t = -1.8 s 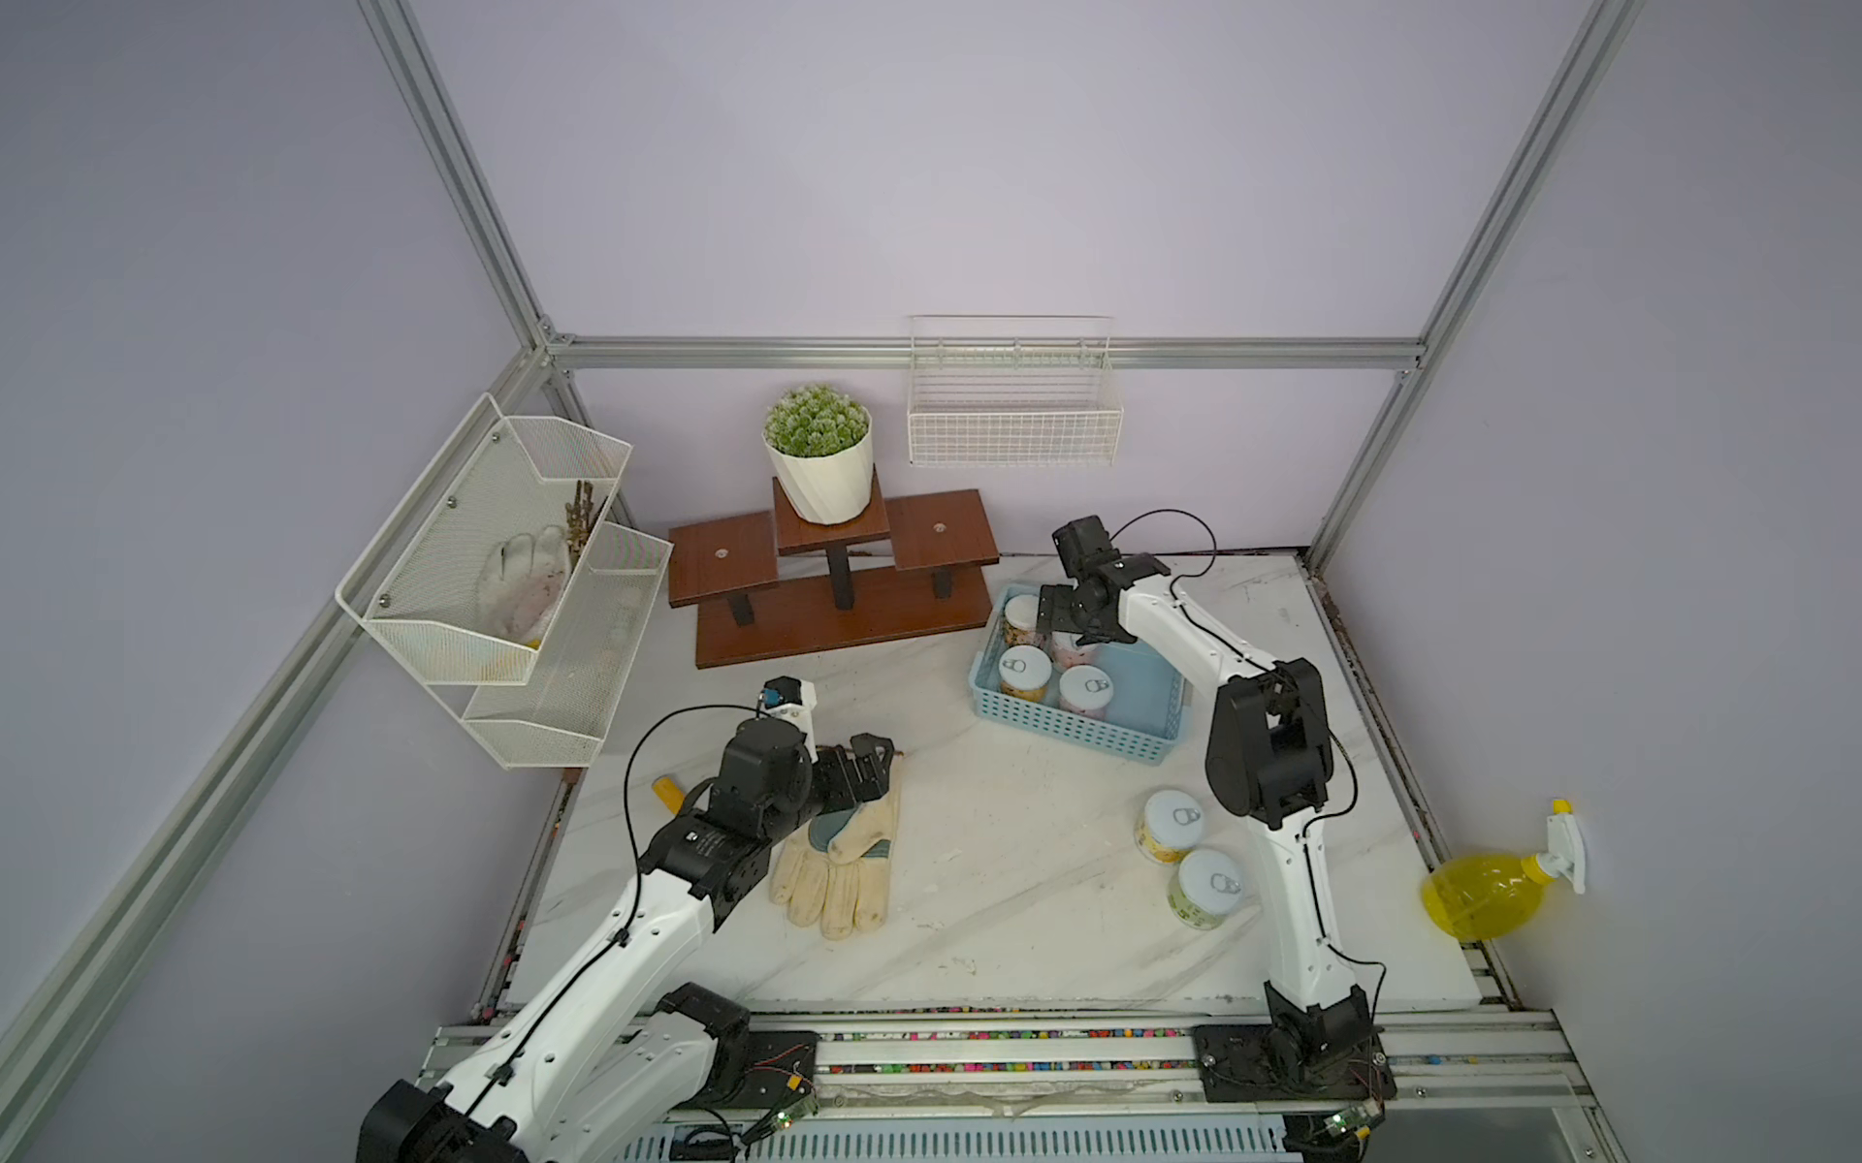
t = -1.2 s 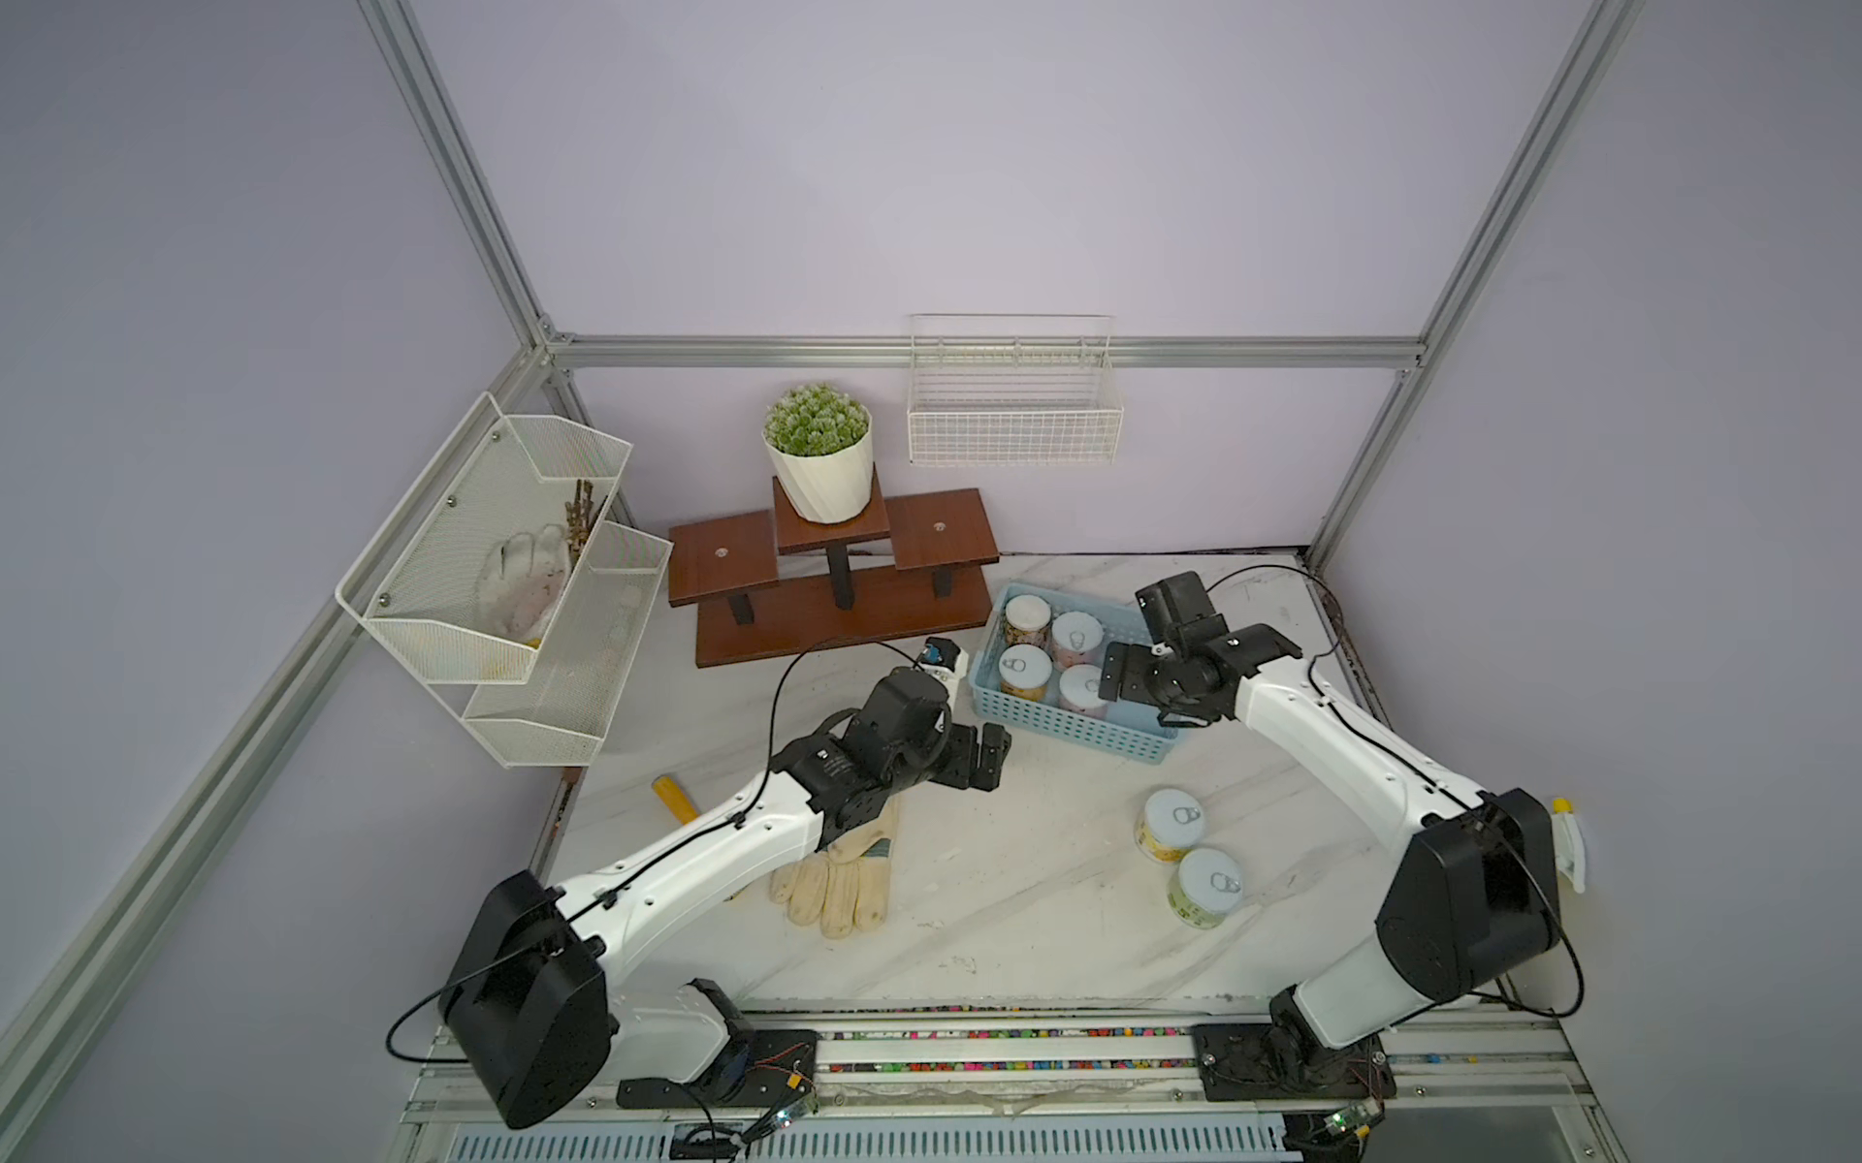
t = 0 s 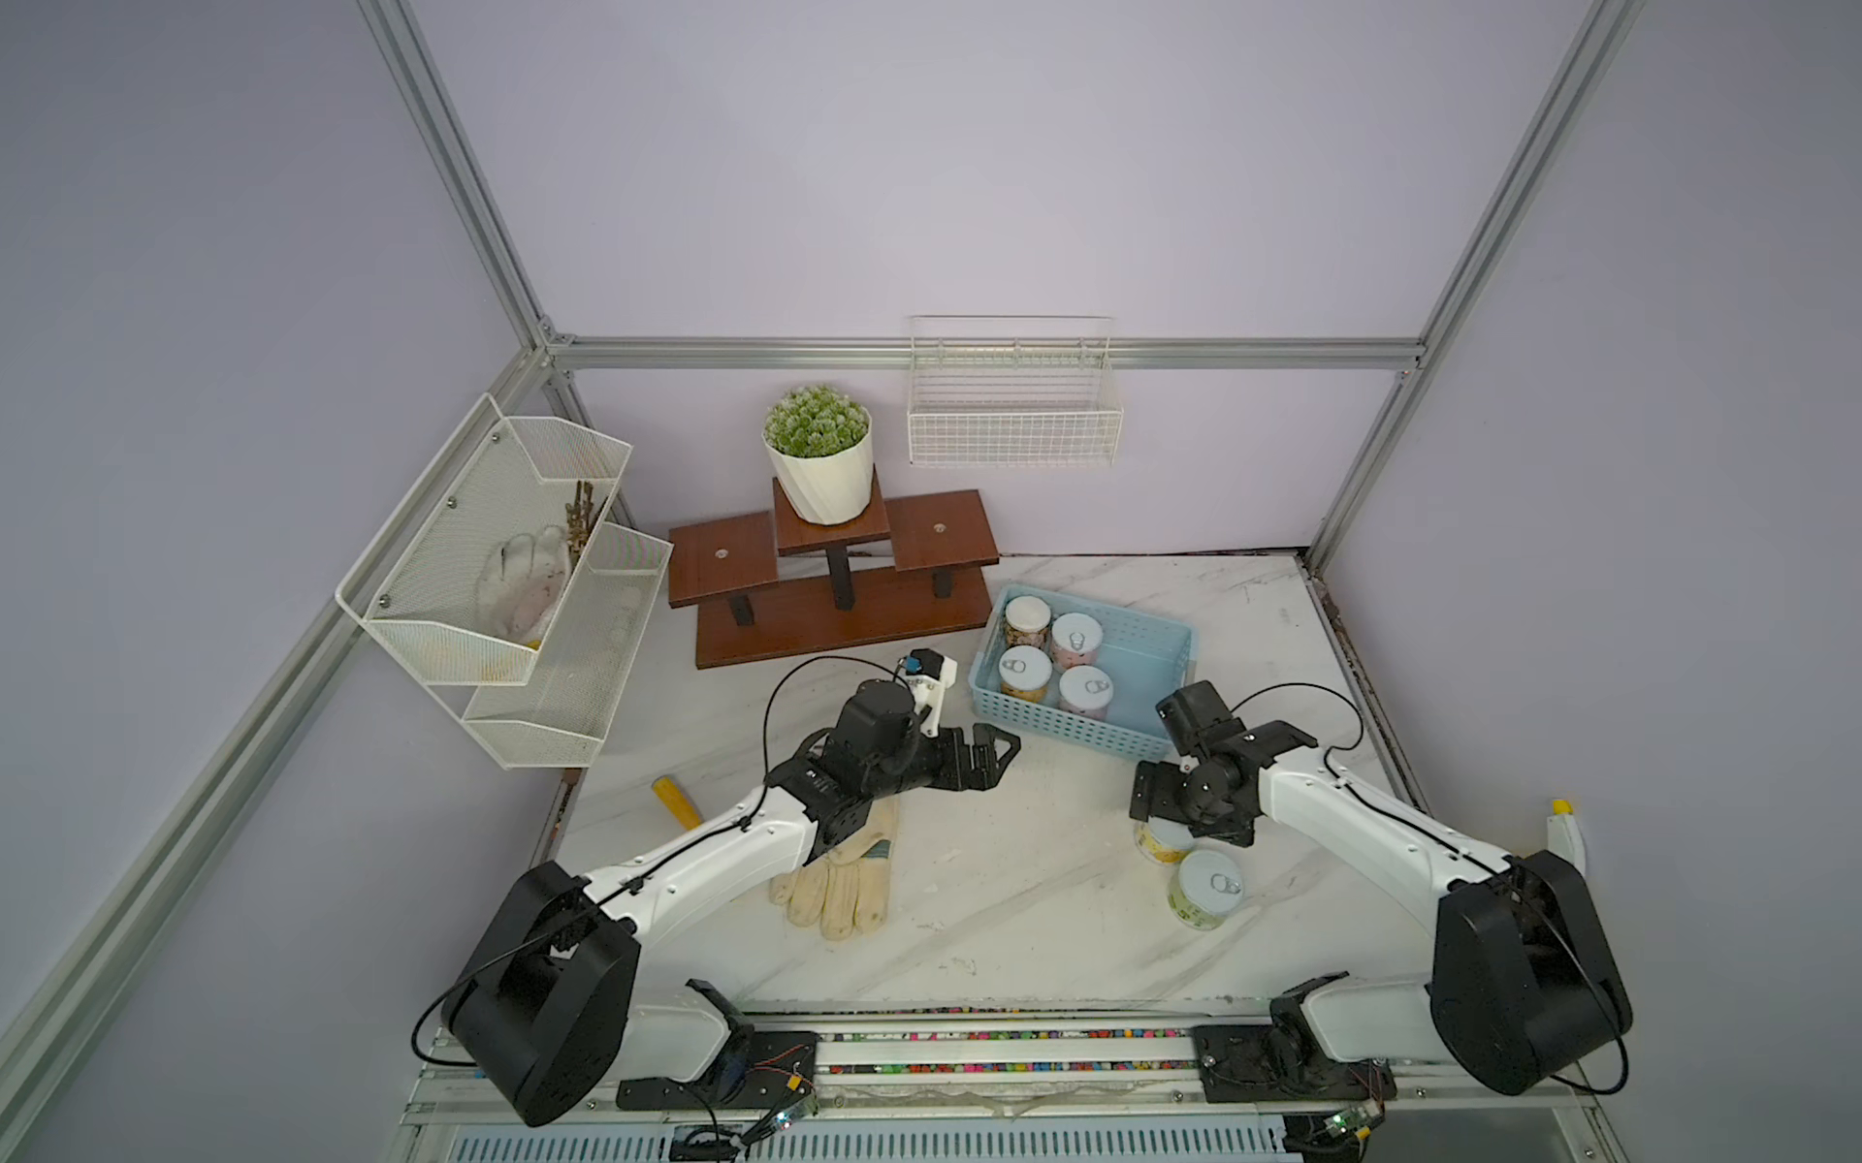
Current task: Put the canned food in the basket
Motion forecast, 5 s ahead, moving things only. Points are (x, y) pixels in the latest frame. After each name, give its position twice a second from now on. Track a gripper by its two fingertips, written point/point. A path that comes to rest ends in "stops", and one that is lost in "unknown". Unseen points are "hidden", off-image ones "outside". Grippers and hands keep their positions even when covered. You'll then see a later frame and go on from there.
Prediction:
yellow-label can: (1167, 829) (1161, 832) (1107, 813) (1098, 753) (1120, 686) (1126, 657) (1146, 645) (1136, 655) stops
robot's left gripper: (960, 740)/(1018, 743) (901, 739)/(965, 737) (865, 747)/(933, 743) (905, 783)/(975, 797) (928, 744)/(998, 754) (848, 738)/(915, 732) (822, 753)/(887, 740) (818, 757)/(883, 743) (820, 758)/(885, 746) (820, 760)/(885, 748) (863, 779)/(930, 780)
robot's right gripper: (1140, 806)/(1212, 825) (1136, 813)/(1196, 827) (1072, 810)/(1131, 816) (1066, 731)/(1125, 740) (1097, 663)/(1155, 674) (1102, 633)/(1156, 647) (1121, 624)/(1174, 639) (1114, 636)/(1166, 649) (1108, 639)/(1159, 651) (1100, 639)/(1162, 653) (1115, 653)/(1181, 671)

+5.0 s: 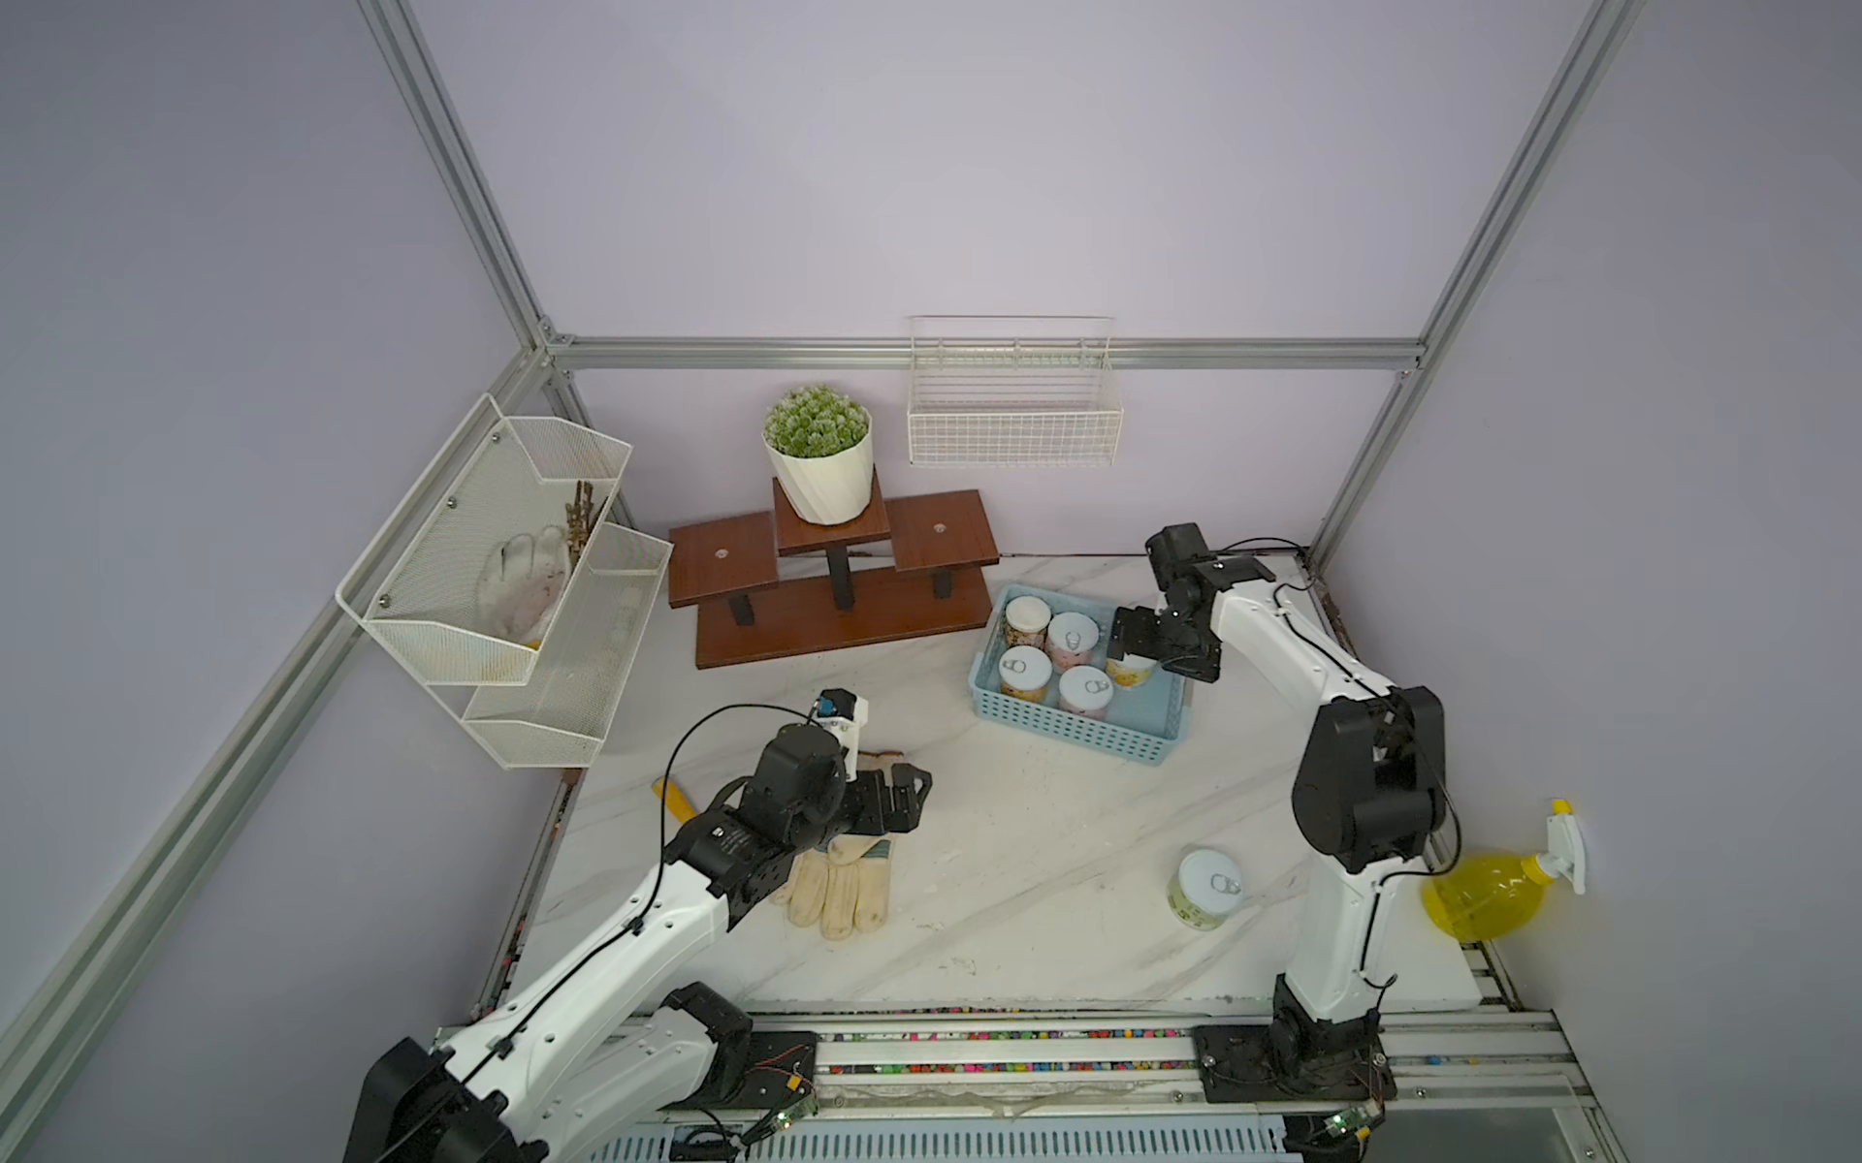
green-label can: (1205, 887) (1205, 887) (1205, 887) (1195, 890) (1153, 893) (1055, 869) (1018, 855) (1024, 847) (1051, 811) (1106, 737) (1132, 685)
robot's left gripper: (863, 779)/(930, 780) (961, 764)/(1023, 776) (994, 743)/(1052, 759) (975, 742)/(1036, 761) (923, 741)/(989, 750) (857, 752)/(927, 749) (827, 762)/(897, 750) (819, 774)/(880, 753) (848, 754)/(911, 738) (943, 682)/(1005, 676) (1006, 653)/(1059, 649)
robot's right gripper: (1115, 653)/(1181, 671) (1184, 749)/(1253, 781) (1187, 839)/(1256, 886) (1168, 861)/(1234, 896) (1141, 877)/(1204, 899) (1025, 854)/(1086, 862) (983, 847)/(1058, 852) (988, 859)/(1054, 859) (999, 836)/(1062, 836) (1082, 721)/(1143, 735) (1111, 671)/(1168, 687)

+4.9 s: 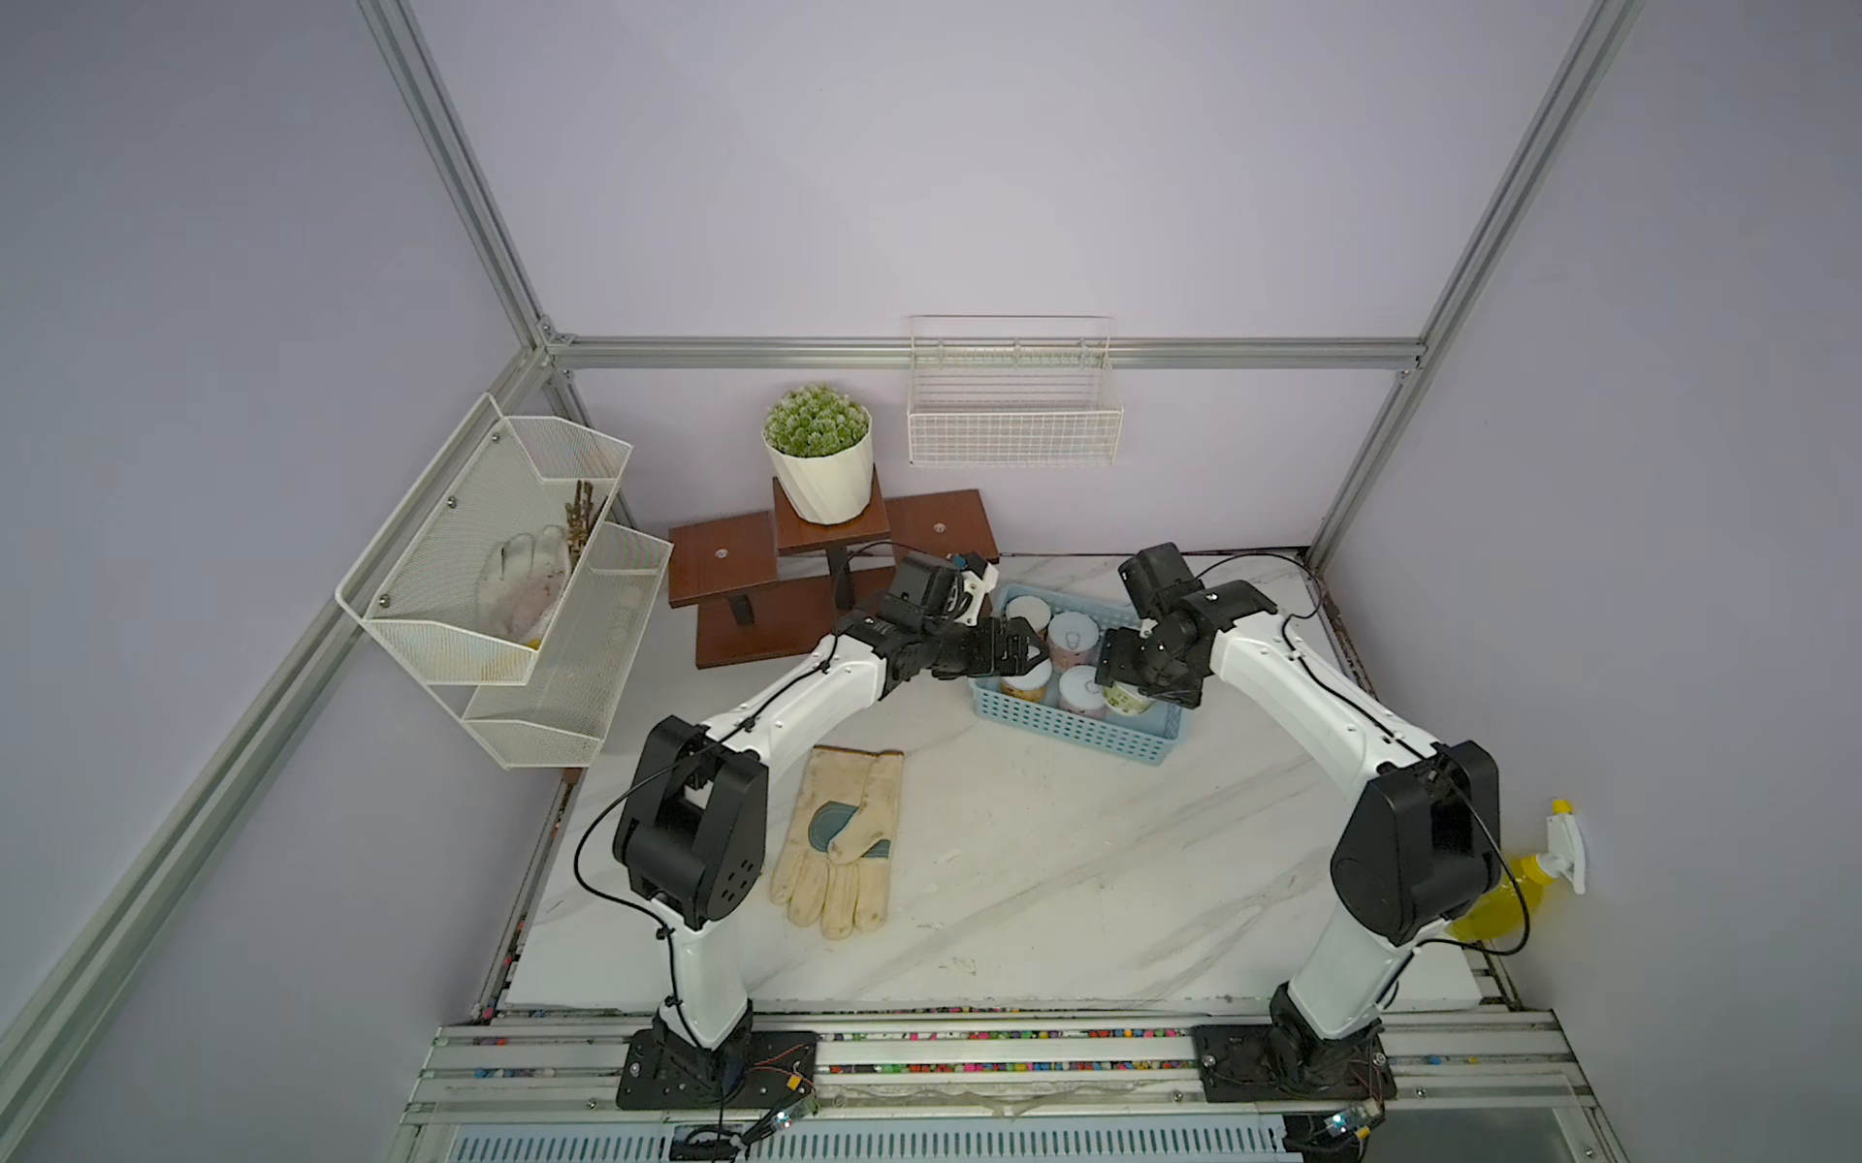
robot's left gripper: (994, 658)/(1050, 652) (1043, 648)/(1091, 665) (1034, 637)/(1083, 663) (1027, 644)/(1078, 671) (1025, 646)/(1076, 673) (1023, 647)/(1073, 673) (1022, 648)/(1073, 674) (1004, 637)/(1060, 664) (916, 657)/(985, 681) (823, 698)/(900, 703) (725, 715)/(804, 704)
robot's right gripper: (1105, 675)/(1162, 690) (1130, 660)/(1185, 677) (1128, 673)/(1184, 686) (1114, 688)/(1168, 686) (1122, 698)/(1174, 689) (1118, 705)/(1168, 695) (1110, 704)/(1170, 692) (1121, 683)/(1185, 677) (1126, 675)/(1190, 683) (1160, 693)/(1228, 705) (1208, 704)/(1286, 717)

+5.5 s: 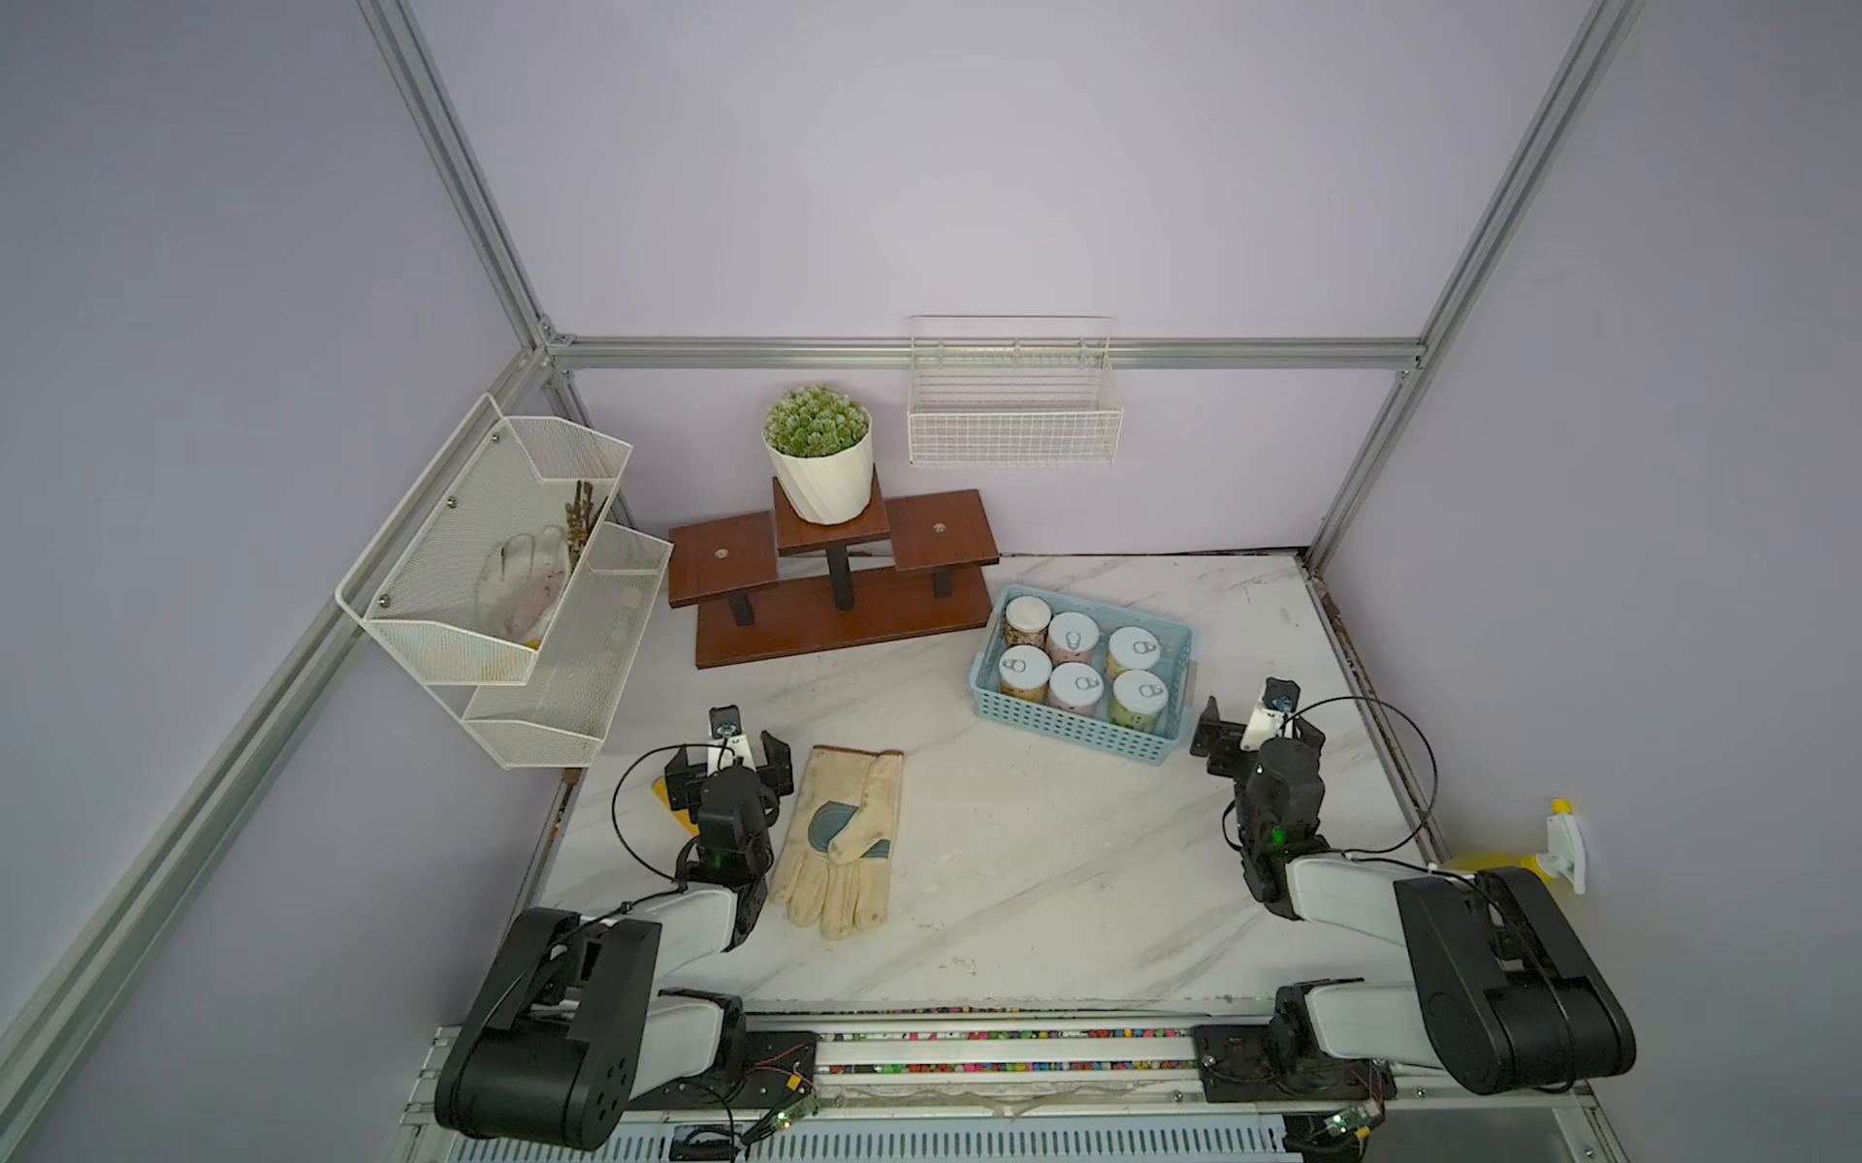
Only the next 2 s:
robot's left gripper: (686, 746)/(763, 734) (710, 730)/(783, 726) (709, 711)/(782, 707) stops

